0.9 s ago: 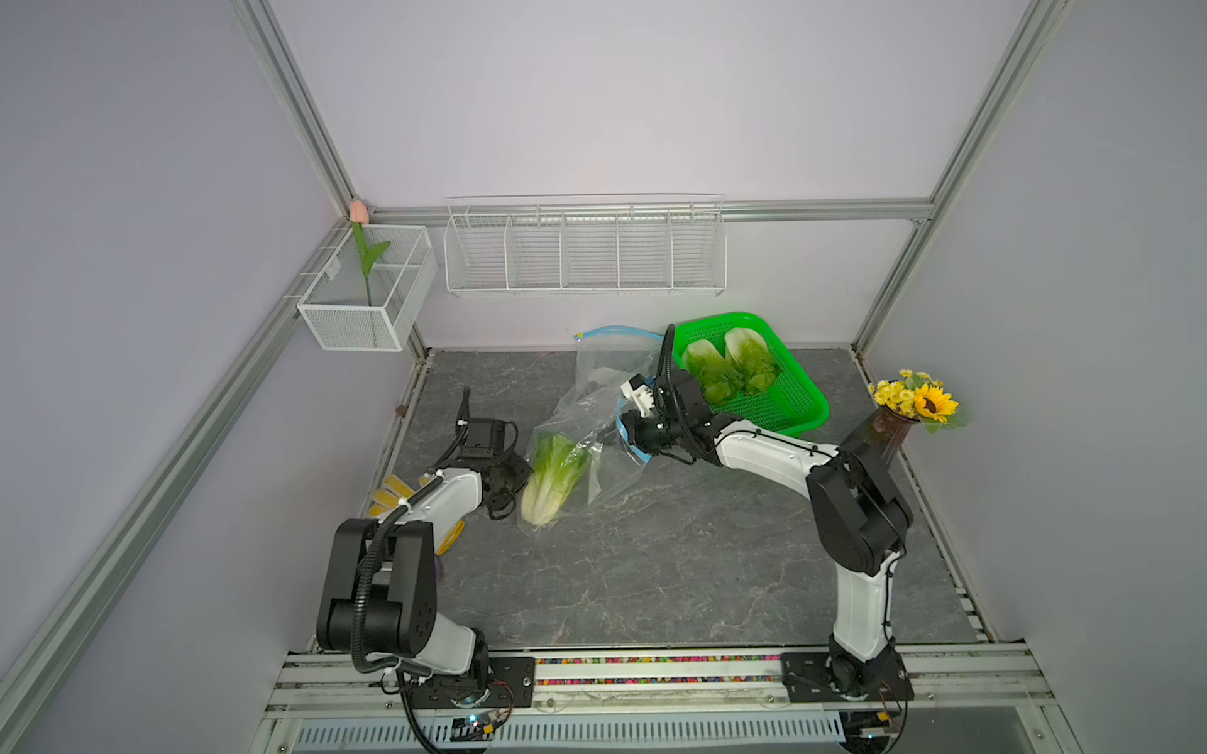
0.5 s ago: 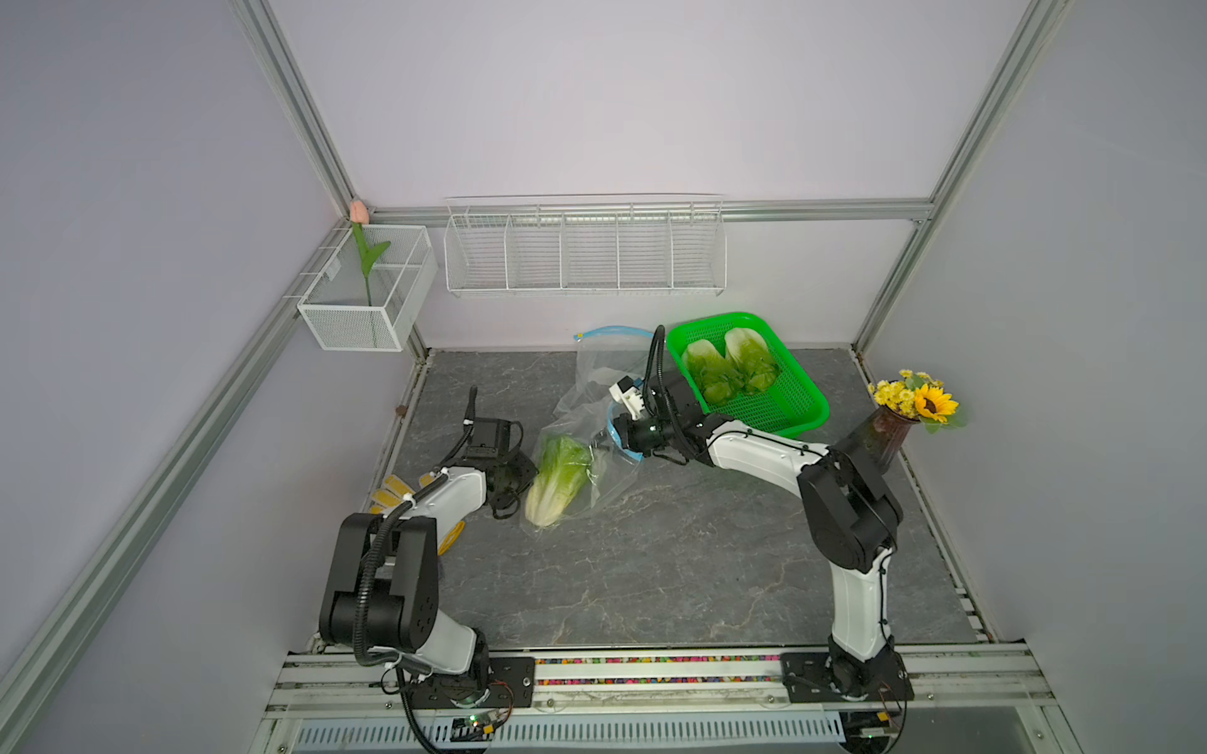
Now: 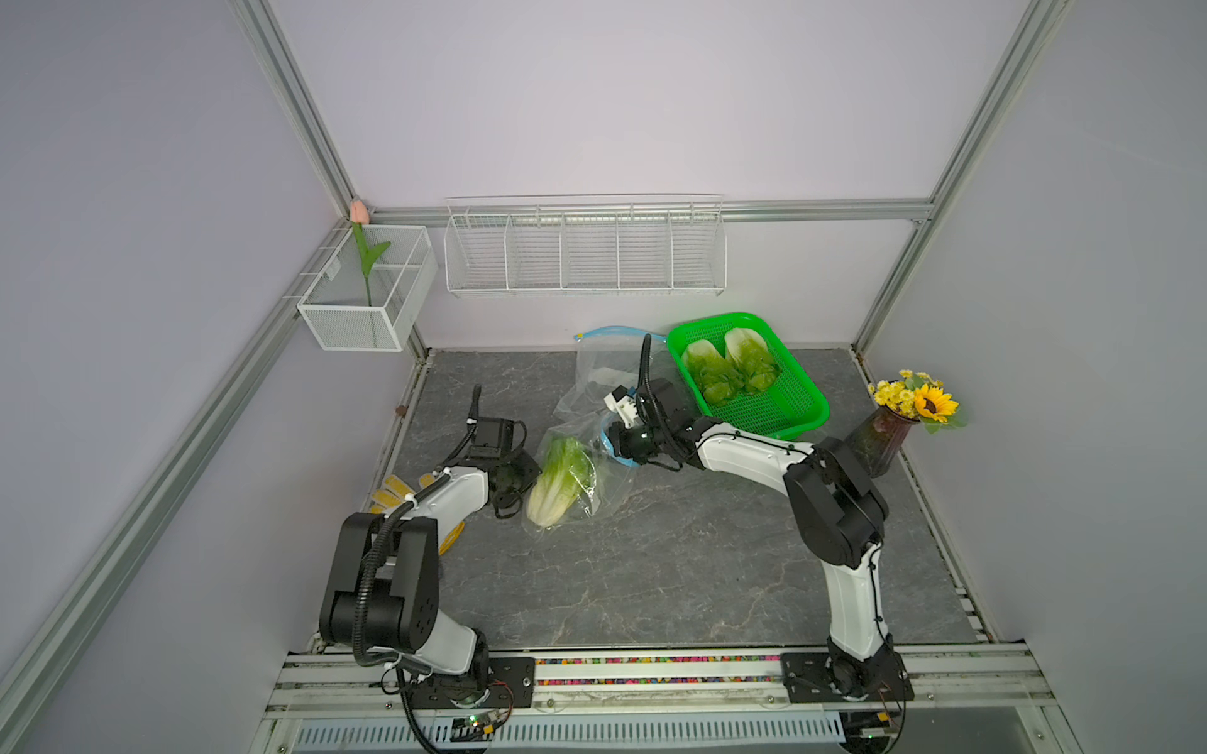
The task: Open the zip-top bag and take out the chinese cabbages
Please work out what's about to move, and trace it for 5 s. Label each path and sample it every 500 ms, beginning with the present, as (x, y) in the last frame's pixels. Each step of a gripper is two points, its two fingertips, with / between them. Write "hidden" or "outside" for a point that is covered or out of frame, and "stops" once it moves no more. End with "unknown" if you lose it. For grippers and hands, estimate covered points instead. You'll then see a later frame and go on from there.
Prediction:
chinese cabbage: (560, 481) (560, 484) (560, 484) (573, 483) (585, 481) (593, 482) (596, 483) (596, 481) (607, 479) (626, 473) (642, 454)
clear zip-top bag with blue zipper: (575, 469) (575, 473) (575, 475) (587, 475) (599, 475) (606, 476) (607, 477) (607, 477) (604, 477) (597, 477) (590, 473)
robot's left gripper: (531, 480)/(532, 480) (533, 480)/(534, 480) (536, 480)/(537, 479) (539, 480)/(540, 480) (528, 485)/(529, 484) (526, 487)/(549, 455) (559, 480)/(574, 454) (573, 462)/(573, 461) (552, 465)/(553, 464) (527, 471)/(527, 471) (508, 474)/(509, 473)
robot's right gripper: (586, 453)/(590, 454) (568, 453)/(578, 456) (563, 462)/(585, 466) (564, 464)/(579, 467) (592, 468)/(594, 469) (604, 464)/(606, 465) (610, 469)/(612, 469) (610, 469)/(613, 469) (619, 467)/(622, 468) (643, 458)/(645, 458) (658, 447)/(660, 447)

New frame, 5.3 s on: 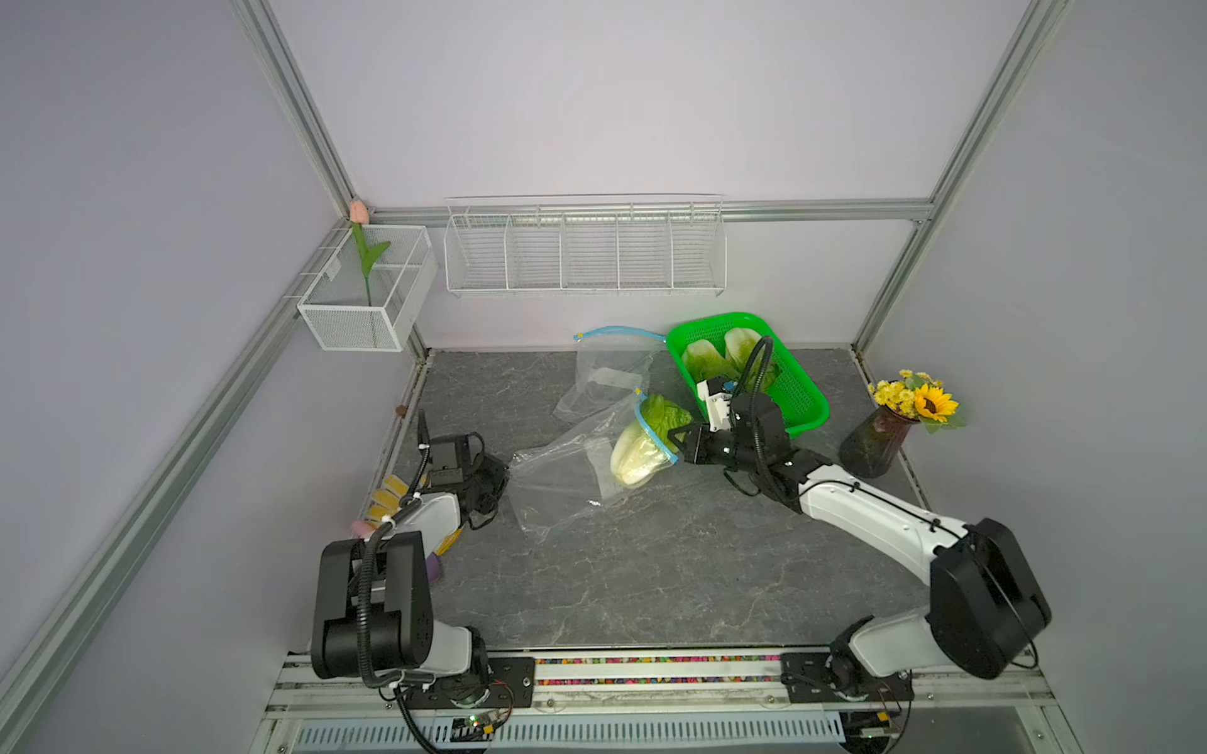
chinese cabbage: (651, 439) (680, 408) (731, 403) (769, 400) (759, 403) stops
clear zip-top bag with blue zipper: (586, 469) (583, 472) (585, 485) (586, 496) stops
robot's left gripper: (506, 475)/(507, 474) (509, 477)/(510, 476) (499, 480)/(500, 478) (482, 439)/(513, 407) (520, 401)/(569, 399) (512, 404)/(563, 403) (480, 423)/(531, 411) (442, 469)/(492, 454) (439, 467)/(484, 451) (454, 453)/(500, 443) (455, 452)/(500, 443)
robot's right gripper: (670, 434)/(671, 434) (699, 402)/(700, 402) (775, 375)/(777, 375) (786, 389)/(789, 391) (773, 383)/(777, 387) (756, 381)/(779, 402) (770, 393)/(806, 403) (790, 457)/(832, 459) (789, 447)/(830, 449) stops

